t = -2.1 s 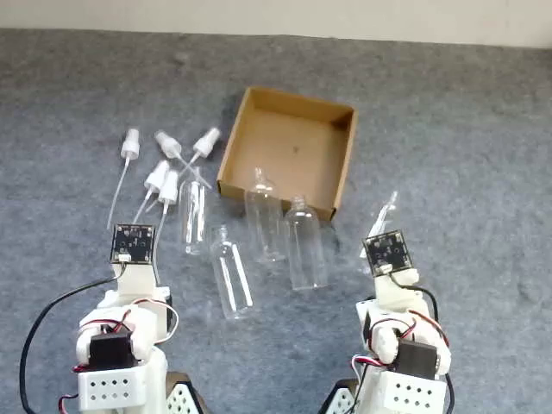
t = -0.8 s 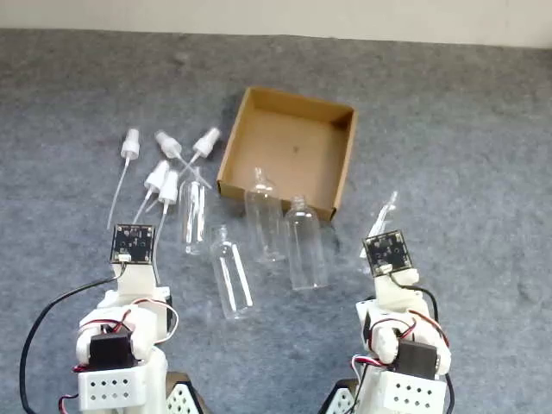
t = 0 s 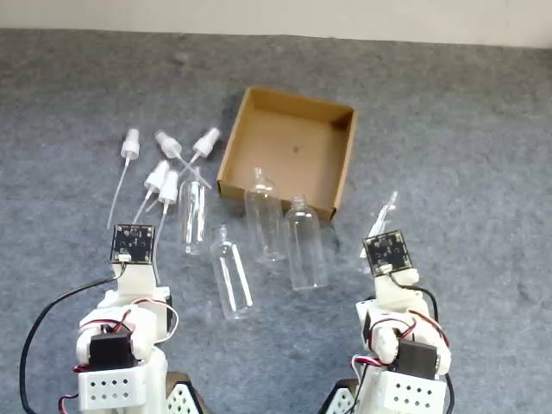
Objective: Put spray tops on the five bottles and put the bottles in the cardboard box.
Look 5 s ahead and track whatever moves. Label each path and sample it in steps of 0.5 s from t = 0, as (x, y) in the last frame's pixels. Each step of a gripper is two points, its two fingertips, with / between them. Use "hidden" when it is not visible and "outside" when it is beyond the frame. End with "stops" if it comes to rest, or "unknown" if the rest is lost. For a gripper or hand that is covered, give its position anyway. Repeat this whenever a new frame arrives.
clear plastic bottle: (381, 233) (381, 233) (380, 231) (379, 230) (377, 232) (380, 233) (391, 234) (401, 236) (404, 240) stops
left gripper: (148, 283)/(138, 283) (148, 283)/(138, 283) (148, 283)/(138, 283) (148, 283)/(138, 283) (148, 283)/(138, 283) (148, 283)/(138, 283) (118, 281)/(108, 283) (73, 257)/(63, 261) (75, 205)/(64, 207) (86, 181)/(75, 182) (102, 177)/(91, 176)
right gripper: (378, 279)/(388, 278) (377, 277)/(389, 275) (379, 263)/(399, 261) (389, 238)/(415, 239) (375, 218)/(405, 218) (372, 228)/(407, 228) (386, 238)/(422, 235) (393, 242)/(427, 236) (393, 246)/(427, 239) stops

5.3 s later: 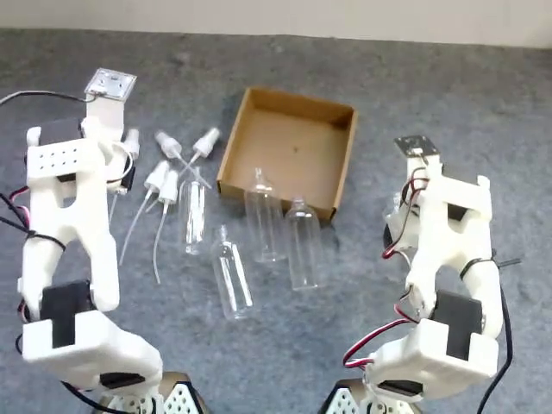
clear plastic bottle: (405, 240) (392, 229) (398, 281) stops
left gripper: (112, 174)/(101, 173) (116, 175)/(105, 173) (148, 233)/(138, 230) (153, 248)/(142, 246) (157, 264)/(147, 261) (160, 276)/(150, 273) stops
right gripper: (391, 246)/(424, 241) (378, 229)/(413, 229) (380, 291)/(415, 281) stops

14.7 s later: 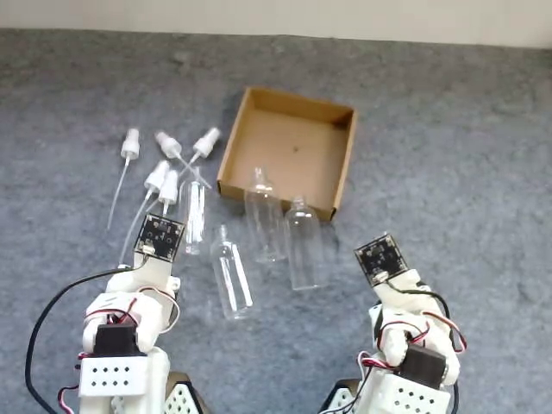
right gripper: (381, 293)/(415, 282) (379, 291)/(415, 277) (381, 286)/(416, 278) (382, 284)/(417, 279) (383, 282)/(418, 278) (369, 271)/(403, 266) (329, 247)/(361, 237) (306, 232)/(336, 220) (348, 253)/(380, 248) (388, 267)/(420, 268) (415, 251)/(444, 255)

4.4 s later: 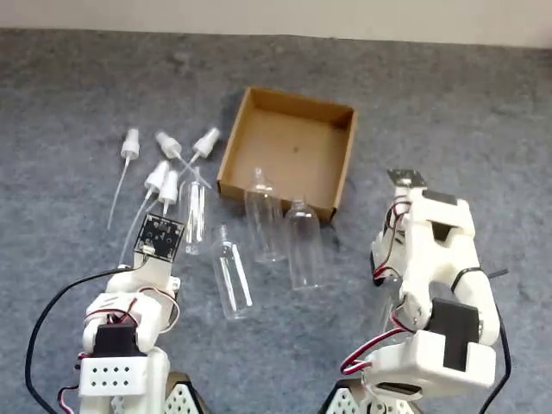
clear plastic bottle: (399, 291) hidden hidden hidden hidden hidden hidden hidden hidden (445, 247) (444, 239)
right gripper: (382, 270)/(415, 270) (410, 254)/(439, 258) (437, 238)/(463, 246) (461, 230)/(486, 242) (449, 253)/(474, 265) (443, 248)/(468, 259) (441, 235)/(467, 244) (437, 241)/(465, 247) (443, 243)/(471, 245) (439, 216)/(465, 225) (429, 209)/(456, 218)

